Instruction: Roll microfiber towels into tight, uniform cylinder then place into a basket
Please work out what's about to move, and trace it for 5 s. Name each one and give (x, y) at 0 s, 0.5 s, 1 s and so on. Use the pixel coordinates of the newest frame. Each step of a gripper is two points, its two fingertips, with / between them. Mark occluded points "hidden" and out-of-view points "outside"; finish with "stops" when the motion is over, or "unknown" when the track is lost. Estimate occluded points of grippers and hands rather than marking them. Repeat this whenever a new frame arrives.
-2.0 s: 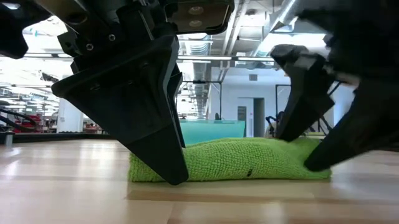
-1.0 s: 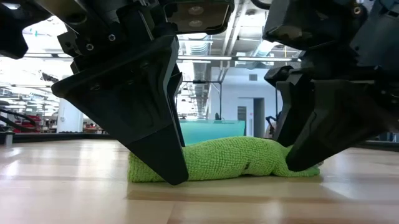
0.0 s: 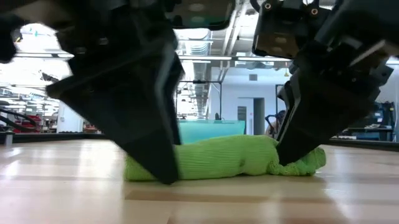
green microfiber towel: (225, 158) (266, 158) (274, 159) (275, 162) (257, 157) (258, 153) (276, 152) (271, 152) (273, 156) (276, 160) (278, 161)
left gripper: (169, 182)/(177, 163) (160, 102)/(172, 96) (163, 128)/(180, 114) (173, 174)/(188, 153) (150, 159)/(172, 144) (113, 161)/(135, 150) (88, 128)/(97, 117) (159, 92)/(166, 83) (200, 121)/(205, 115) (190, 138)/(195, 133) (181, 153)/(187, 148)
right gripper: (283, 164)/(279, 153) (346, 166)/(330, 156) (357, 166)/(339, 156) (357, 167)/(339, 156) outside outside (396, 175)/(377, 162) (395, 175)/(378, 163) (395, 175)/(377, 163) (395, 173)/(374, 161) (393, 169)/(371, 158)

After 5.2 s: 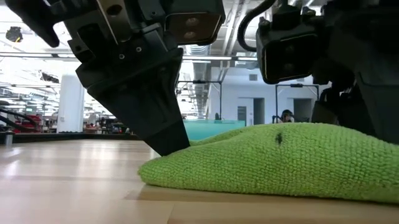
green microfiber towel: (279, 162) (281, 156) (279, 154) (277, 159) (266, 160) (264, 156) (263, 152) (263, 152) (263, 154) (262, 161) (260, 161)
left gripper: (177, 159)/(183, 154) (177, 159)/(185, 154) (178, 159)/(168, 157) (178, 159)/(170, 158) (181, 160)/(175, 156) (192, 127)/(193, 121) (204, 102)/(211, 94) (223, 109)/(230, 100) (245, 128)/(250, 121) (218, 156)/(214, 151) (215, 160)/(210, 154)
right gripper: (393, 168)/(369, 157) (330, 86)/(308, 68) (378, 107)/(362, 96) (337, 143)/(330, 132) (324, 152)/(312, 146) (323, 154)/(312, 146) (322, 155)/(311, 146) (322, 155)/(311, 146) (320, 155)/(309, 146) (311, 152)/(304, 146) (312, 145)/(305, 141)

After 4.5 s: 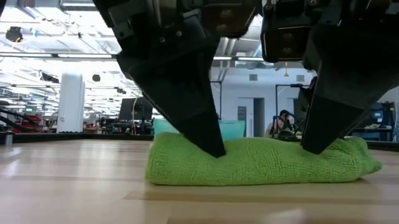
green microfiber towel: (262, 161) (260, 161) (256, 156) (255, 155) (254, 155) (254, 155) (253, 155) (249, 155) (247, 154) (249, 149) (249, 149)
left gripper: (218, 156)/(214, 151) (215, 160)/(210, 154) (214, 161)/(209, 155) (215, 163)/(209, 157) (216, 165)/(210, 159) (217, 166)/(210, 159) (213, 163)/(208, 157) (203, 157)/(203, 152) (191, 144)/(194, 139) (173, 112)/(178, 106) (170, 113)/(174, 107)
right gripper: (311, 152)/(304, 146) (312, 145)/(305, 141) (318, 100)/(319, 95) (309, 92)/(327, 88) (293, 96)/(327, 93) (272, 98)/(307, 96) (269, 132)/(280, 138) (277, 139)/(280, 144) (285, 145)/(281, 148) stops

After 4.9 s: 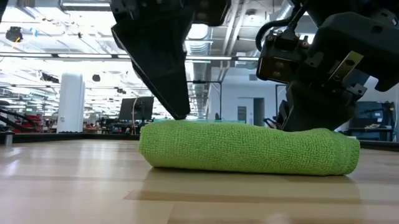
green microfiber towel: (249, 149) (249, 149) (249, 149) (249, 149) (249, 149) (249, 151) (249, 152) (247, 152) (247, 152) (242, 150) (234, 148)
left gripper: (180, 119)/(185, 113) (127, 89)/(131, 84) (142, 53)/(132, 67) (175, 72)/(159, 97) (190, 114)/(166, 135) (194, 133)/(167, 154) (192, 138)/(168, 157) (184, 147)/(172, 156) (181, 147)/(171, 154) (175, 146)/(166, 152) (169, 145)/(160, 150)
right gripper: (286, 143)/(282, 147) (286, 143)/(282, 147) (286, 143)/(282, 147) (286, 143)/(282, 147) (286, 143)/(282, 147) (286, 143)/(282, 147) (286, 143)/(282, 147) (286, 143)/(282, 147) (286, 142)/(282, 146) (285, 138)/(280, 141) (283, 132)/(277, 135)

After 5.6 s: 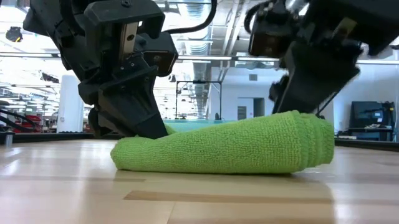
green microfiber towel: (225, 146) (225, 146) (224, 146) (222, 146) (219, 146) (219, 146) (219, 146) (219, 149) (218, 153) (227, 144) (239, 132)
left gripper: (161, 143)/(153, 148) (161, 143)/(153, 148) (160, 143)/(152, 148) (158, 144)/(150, 149) (156, 144)/(148, 149) (156, 144)/(148, 149) (156, 144)/(148, 149) (156, 144)/(148, 149) (156, 144)/(148, 149) (165, 133)/(157, 137) (176, 118)/(167, 122)
right gripper: (281, 126)/(274, 128) (319, 116)/(322, 114) (337, 106)/(345, 102) (341, 94)/(351, 91) (346, 82)/(357, 80) (329, 84)/(336, 95) (311, 86)/(315, 111) (300, 108)/(307, 129) (290, 135)/(301, 148) (297, 132)/(303, 140) (308, 121)/(307, 125)

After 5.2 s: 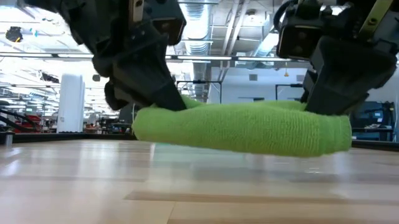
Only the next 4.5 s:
green microfiber towel: (243, 128) (234, 100) (213, 97) (210, 95) (206, 99) (204, 117) (203, 134) stops
left gripper: (180, 113)/(171, 116) (186, 90)/(178, 93) (189, 93)/(183, 95) (192, 90)/(188, 92) (191, 92)/(186, 93) (186, 110)/(181, 111) (182, 131)/(176, 131) (185, 123)/(175, 123) (189, 95)/(182, 98) (186, 89)/(180, 93)
right gripper: (313, 117)/(308, 119) (289, 84)/(286, 86) (239, 90)/(244, 94) (231, 87)/(235, 90) (224, 96)/(228, 97) (225, 116)/(229, 116) (230, 130)/(234, 131) (232, 130)/(237, 130) (233, 127)/(238, 128) (236, 116)/(240, 119)

